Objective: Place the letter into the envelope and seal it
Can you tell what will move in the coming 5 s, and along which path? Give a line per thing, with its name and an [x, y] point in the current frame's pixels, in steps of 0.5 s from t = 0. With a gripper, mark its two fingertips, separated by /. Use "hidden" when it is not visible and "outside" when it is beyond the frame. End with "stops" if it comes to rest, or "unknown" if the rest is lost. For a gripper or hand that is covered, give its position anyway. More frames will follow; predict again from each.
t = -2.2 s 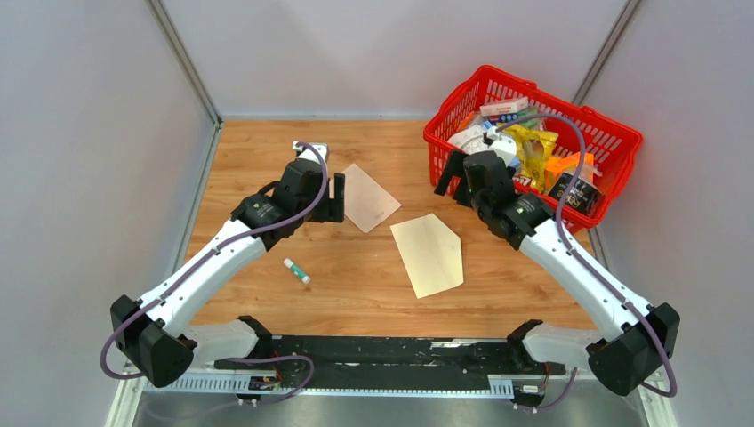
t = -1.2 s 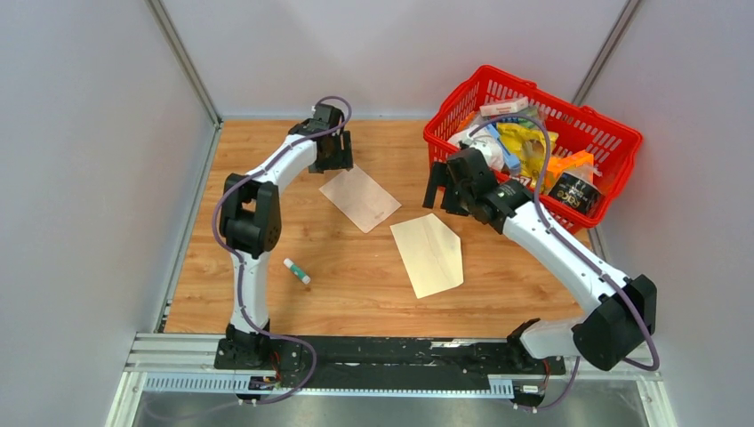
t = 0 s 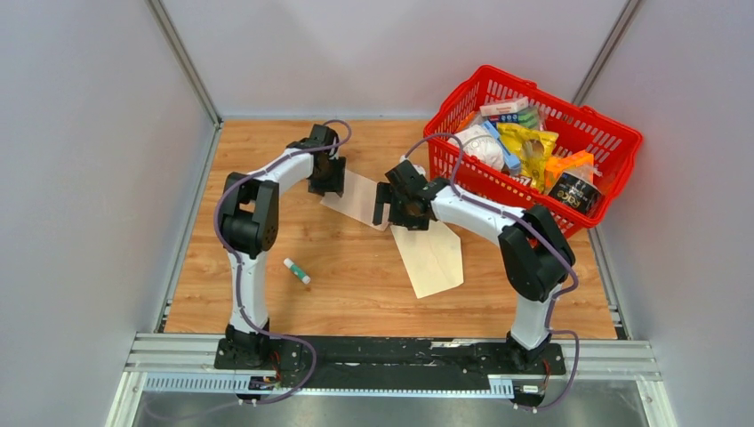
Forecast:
robot's left gripper: [326, 196]/[342, 196] [325, 211]/[338, 210] [325, 211]/[338, 210] [325, 211]/[338, 210] [325, 211]/[338, 210] [325, 211]/[337, 210] [324, 214]/[337, 213] [326, 216]/[338, 215] [330, 224]/[341, 222] [329, 190]/[341, 188] [334, 200]/[344, 198]
robot's right gripper: [376, 223]/[408, 227] [373, 222]/[403, 227] [377, 212]/[402, 218] [373, 210]/[397, 217] [376, 211]/[389, 216] [384, 214]/[384, 214] [387, 199]/[387, 199] [366, 195]/[370, 196] [389, 200]/[401, 204] [392, 200]/[408, 204] [391, 198]/[409, 202]

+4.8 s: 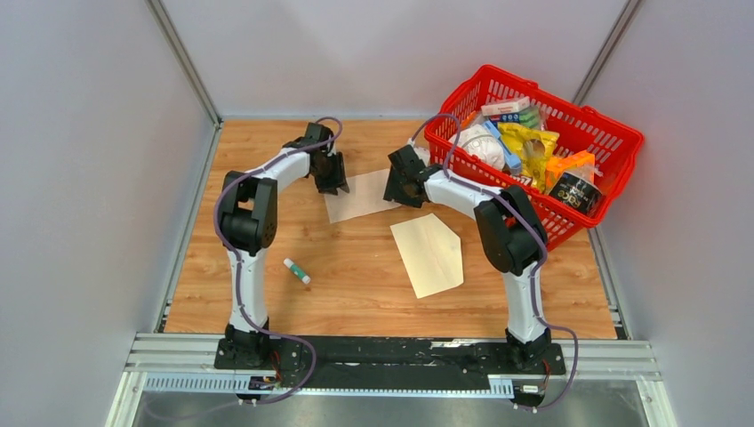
pinkish letter sheet: [360, 196] [347, 213] [346, 213] [346, 213] [345, 211] [337, 213] [335, 214] [335, 216] [335, 218] [338, 218] [342, 220]
robot's left gripper: [339, 194]/[349, 191] [323, 218]/[334, 215] [323, 218]/[334, 215] [323, 218]/[334, 215] [323, 218]/[334, 215] [324, 218]/[334, 215] [322, 221]/[332, 218] [315, 220]/[322, 218] [312, 234]/[312, 234] [314, 230]/[314, 230] [312, 212]/[312, 212]
robot's right gripper: [391, 197]/[408, 202] [388, 201]/[405, 204] [381, 206]/[395, 208] [385, 206]/[388, 206] [383, 198]/[383, 198] [353, 208]/[353, 208] [348, 212]/[348, 212] [347, 213]/[347, 213] [340, 215]/[340, 215] [332, 234]/[332, 234] [330, 237]/[337, 237]

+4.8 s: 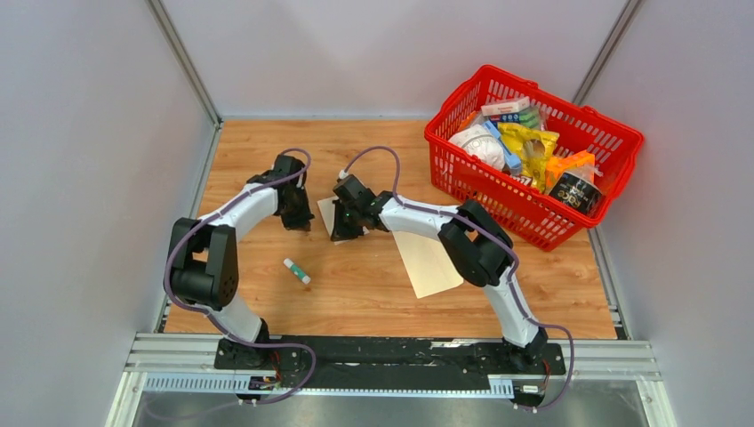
pinkish letter sheet: [342, 219] [343, 221] [344, 236] [344, 245] [344, 245] [344, 245] [343, 244] [343, 242] [345, 241] [347, 240] [351, 239]
robot's left gripper: [309, 229]/[309, 229] [329, 197]/[329, 197] [332, 214]/[332, 214] [327, 234]/[327, 234] [327, 234]/[327, 234] [327, 234]/[327, 234] [327, 234]/[327, 234] [327, 234]/[327, 234] [328, 236]/[328, 236] [332, 240]/[332, 240] [329, 231]/[329, 231]
robot's right gripper: [333, 238]/[333, 238] [334, 234]/[341, 234] [353, 225]/[361, 226] [360, 228]/[371, 228] [366, 245]/[384, 246] [357, 247]/[376, 253] [354, 252]/[369, 258] [362, 246]/[372, 250] [366, 243]/[369, 244] [356, 236]/[358, 237] [358, 236]/[363, 238]

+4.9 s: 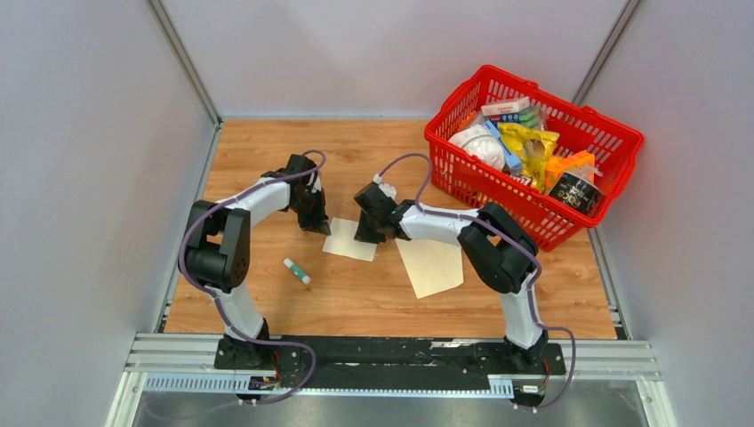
pinkish letter sheet: [351, 239] [352, 239] [350, 238] [348, 237] [348, 237] [350, 233] [353, 228] [356, 225] [355, 228] stops
robot's left gripper: [330, 233]/[330, 233] [328, 229]/[328, 229] [323, 230]/[323, 230] [326, 233]/[326, 233] [326, 233]/[326, 233] [327, 234]/[327, 234] [340, 235]/[340, 235] [354, 233]/[354, 233] [357, 238]/[357, 238] [346, 235]/[346, 235] [343, 231]/[347, 230]
robot's right gripper: [357, 237]/[360, 238] [369, 237]/[375, 237] [370, 239]/[375, 239] [368, 237]/[373, 238] [370, 236]/[378, 237] [367, 236]/[369, 236] [355, 233]/[358, 233] [362, 229]/[367, 230] stops

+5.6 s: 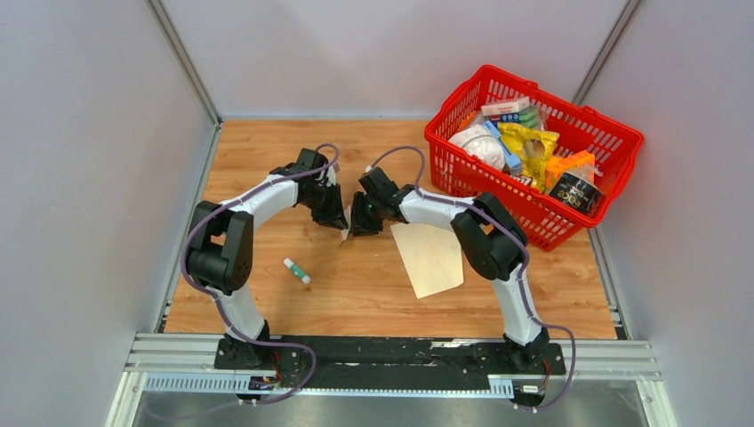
pinkish letter sheet: [346, 224] [355, 225] [366, 229] [372, 231] [372, 232] [372, 232] [373, 206] [365, 192] [356, 189] [357, 190] [354, 204]
robot's left gripper: [345, 228]/[348, 227] [352, 236]/[353, 235] [355, 235]/[355, 235] [356, 235]/[356, 235] [356, 235]/[356, 235] [356, 235]/[356, 235] [342, 207]/[352, 203] [348, 199]/[356, 191] [349, 197]/[356, 190] [353, 190]/[353, 190] [346, 205]/[346, 205]
robot's right gripper: [347, 232]/[355, 234] [359, 234]/[364, 235] [380, 237]/[386, 238] [376, 218]/[401, 222] [366, 227]/[392, 230] [372, 229]/[377, 229] [374, 217]/[374, 217] [364, 190]/[364, 190] [358, 188]/[358, 188] [356, 185]/[361, 189] [420, 217]/[444, 222]

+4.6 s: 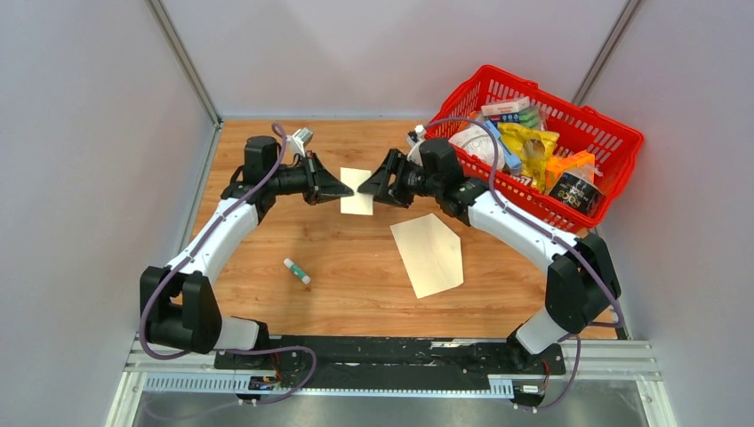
pinkish letter sheet: [357, 191] [352, 209] [355, 213] [356, 214] [377, 214] [391, 218] [387, 226] [385, 228] [386, 231] hidden hidden
cream envelope: [428, 255] [428, 255] [428, 255] [422, 251] [429, 223] [399, 230] [402, 236] [395, 239] [397, 239] [397, 239] [385, 233]
robot's left gripper: [353, 192]/[353, 192] [349, 210]/[349, 210] [352, 215]/[352, 215] [353, 214]/[353, 214] [372, 216]/[372, 216] [388, 218]/[388, 218] [384, 224]/[384, 224] [380, 228]/[380, 228] [385, 234]/[385, 234] [389, 233]/[393, 231] [369, 226]/[385, 222]
robot's right gripper: [360, 188]/[374, 196] [436, 235]/[461, 239] [446, 236]/[471, 240] [447, 241]/[450, 241] [434, 208]/[434, 208] [410, 217]/[410, 217] [385, 215]/[385, 215] [377, 220]/[377, 220] [384, 221]/[384, 221] [384, 219]/[384, 219] [383, 211]/[383, 211]

